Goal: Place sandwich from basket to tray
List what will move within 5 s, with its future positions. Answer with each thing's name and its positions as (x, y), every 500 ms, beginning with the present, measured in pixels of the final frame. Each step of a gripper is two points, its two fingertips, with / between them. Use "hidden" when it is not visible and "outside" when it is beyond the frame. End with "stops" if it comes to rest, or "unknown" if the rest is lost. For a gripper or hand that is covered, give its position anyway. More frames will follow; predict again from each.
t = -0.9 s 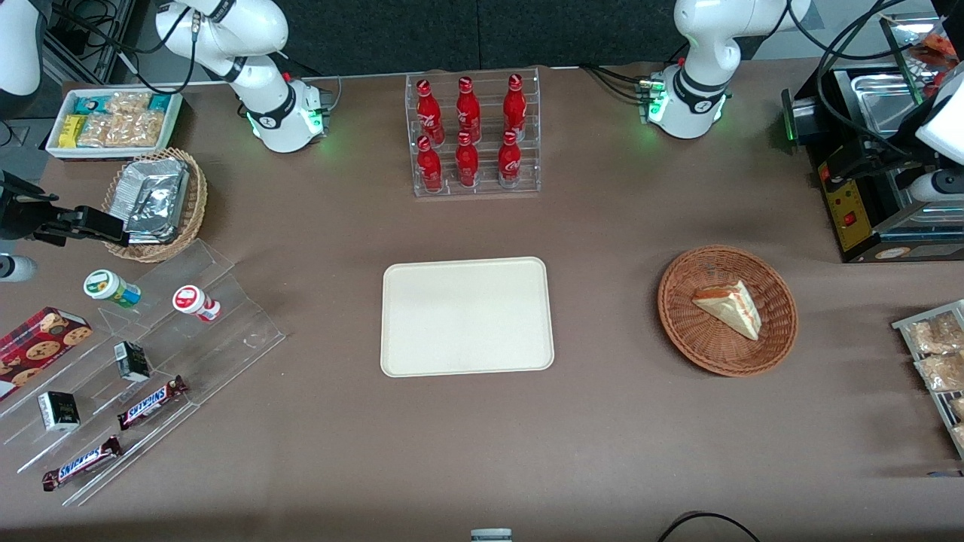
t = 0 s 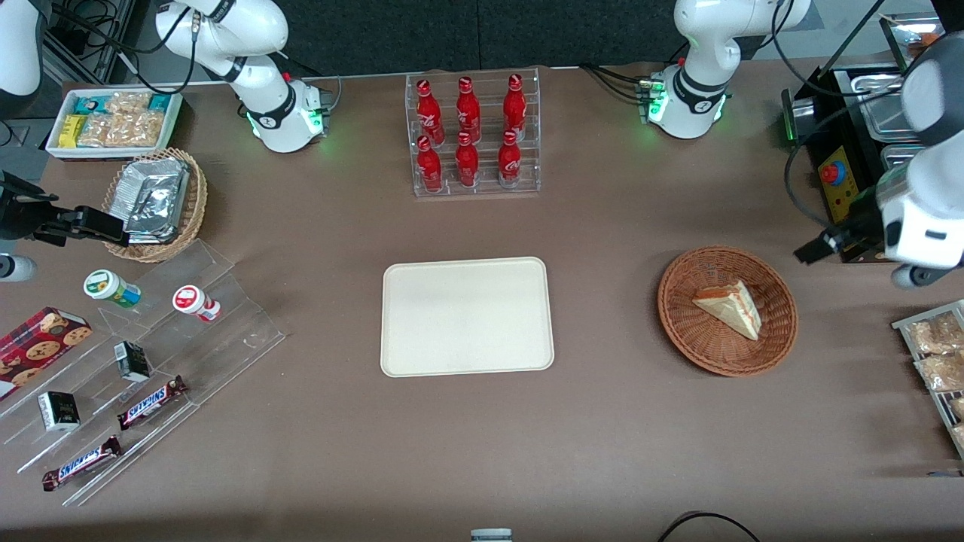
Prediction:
triangular sandwich: (732, 307) (732, 307) (732, 307) (732, 307) (732, 307) (732, 307) (722, 309) (653, 296) (562, 301) (500, 309) (486, 309)
gripper: (799, 258)/(841, 230) (772, 298)/(787, 259) (753, 310)/(761, 273) (732, 310)/(743, 273) (728, 312)/(738, 277) (728, 310)/(735, 287) (734, 297)/(737, 289) (667, 267)/(672, 263) (542, 270)/(549, 267) (494, 283)/(500, 282) (481, 288)/(487, 287)

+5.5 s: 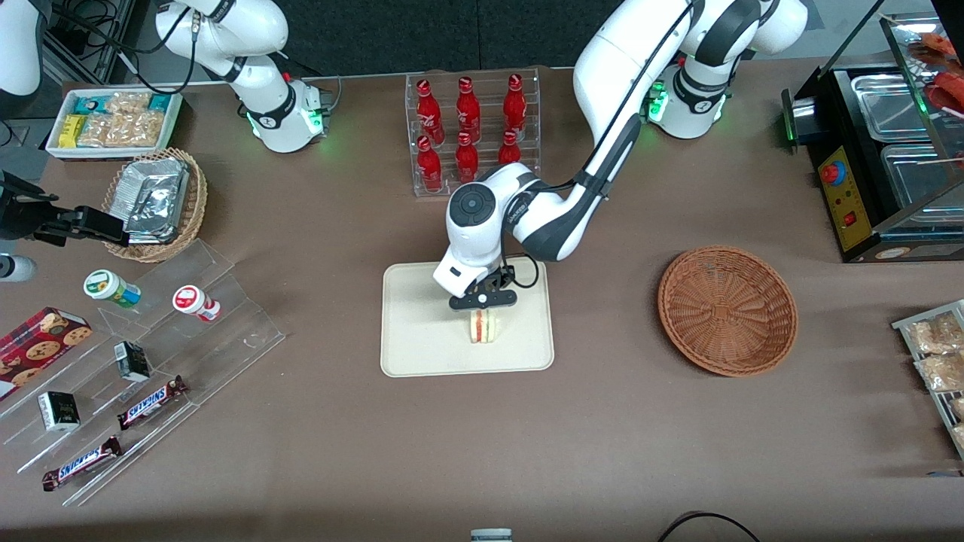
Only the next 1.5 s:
gripper: (474, 294)/(489, 292) (482, 292)/(526, 281) (592, 267)/(642, 245) (708, 223)/(766, 203)

